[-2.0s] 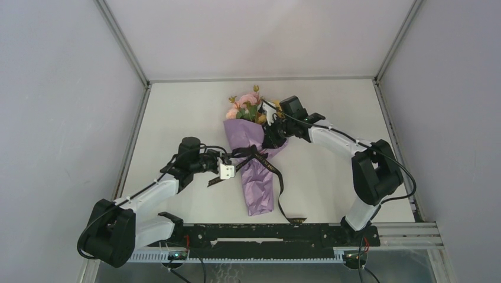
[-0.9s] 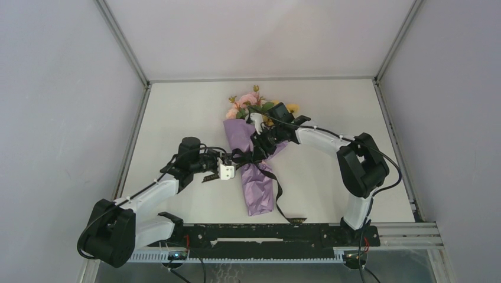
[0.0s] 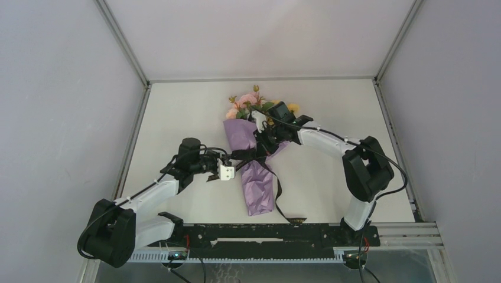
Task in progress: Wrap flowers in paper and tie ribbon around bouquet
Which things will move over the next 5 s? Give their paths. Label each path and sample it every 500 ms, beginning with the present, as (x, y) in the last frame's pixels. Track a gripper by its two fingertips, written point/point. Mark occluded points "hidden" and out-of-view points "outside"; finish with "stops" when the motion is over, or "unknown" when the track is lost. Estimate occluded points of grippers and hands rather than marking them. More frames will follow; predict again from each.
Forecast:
robot's right gripper: (257, 156)/(257, 156) (260, 151)/(260, 151) (268, 146)/(268, 146) (264, 147)/(264, 147) (259, 156)/(259, 155) (260, 155)/(261, 154) (261, 151)/(262, 150) (263, 147)/(264, 146) (258, 157)/(259, 156) (257, 161)/(259, 159) (258, 169)/(261, 166)

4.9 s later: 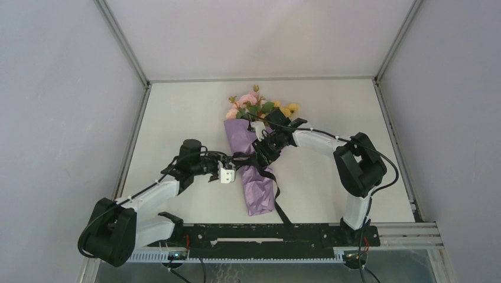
robot's left gripper: (232, 158)/(232, 158) (232, 158)/(232, 158) (232, 157)/(232, 157) (234, 153)/(234, 153) (227, 155)/(227, 155) (256, 167)/(252, 178) (267, 171)/(262, 179) (264, 173)/(264, 173) (250, 159)/(250, 159) stops
robot's right gripper: (258, 168)/(261, 166) (256, 170)/(258, 168) (261, 158)/(261, 158) (270, 149)/(270, 149) (278, 149)/(278, 149) (270, 153)/(270, 153) (269, 154)/(269, 154) (269, 154)/(269, 154) (266, 149)/(268, 148) (268, 145)/(271, 144) (269, 154)/(271, 154)

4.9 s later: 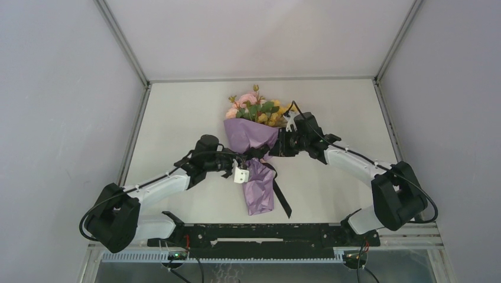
robot's left gripper: (247, 156)/(247, 156) (246, 155)/(246, 155) (244, 154)/(244, 154) (244, 154)/(244, 154) (242, 154)/(242, 154) (238, 151)/(238, 151) stops
robot's right gripper: (269, 154)/(272, 154) (264, 148)/(267, 148) (257, 142)/(261, 141) (262, 149)/(264, 149) (266, 147)/(266, 147) (273, 149)/(273, 149) (271, 151)/(276, 150) (270, 154)/(274, 154) (266, 147)/(270, 147) (261, 144)/(267, 143) (261, 138)/(264, 137)

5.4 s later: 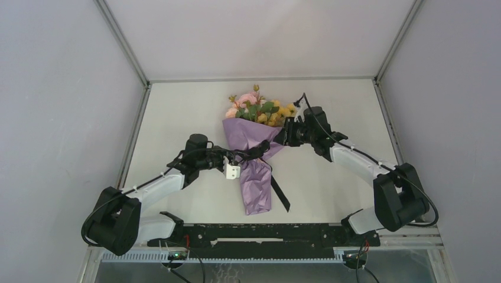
robot's right gripper: (273, 140)/(278, 140) (267, 146)/(271, 147) (266, 149)/(270, 149) (266, 152)/(270, 152) (267, 150)/(269, 151) (268, 151)/(268, 151) (272, 152)/(272, 152) (271, 154)/(271, 154) (264, 150)/(266, 151) (265, 153)/(265, 153) (273, 152)/(273, 152)

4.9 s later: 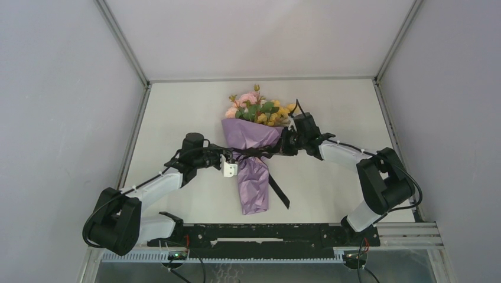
black ribbon: (259, 163) (256, 163) (256, 163) (256, 163) (255, 163) (253, 163) (247, 161) (241, 159) stops
robot's left gripper: (233, 150)/(233, 150) (230, 151)/(230, 151) (231, 151)/(231, 151) (231, 151)/(231, 151) (231, 152)/(231, 152) (226, 149)/(226, 149) (219, 148)/(219, 148) (214, 152)/(214, 152) (211, 155)/(211, 155) stops
robot's right gripper: (272, 152)/(272, 152) (272, 152)/(273, 152) (265, 161)/(266, 153) (266, 161)/(265, 153) (266, 160)/(265, 151) (265, 161)/(265, 161) (275, 169)/(275, 169) (282, 172)/(282, 172) (285, 172)/(285, 172) stops

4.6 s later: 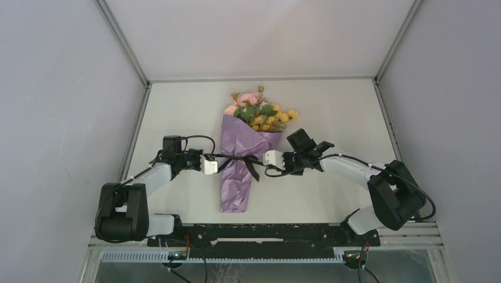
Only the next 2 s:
robot's left gripper: (209, 155)/(209, 155) (209, 155)/(209, 155) (209, 156)/(209, 156) (210, 157)/(210, 157) (211, 161)/(211, 166)

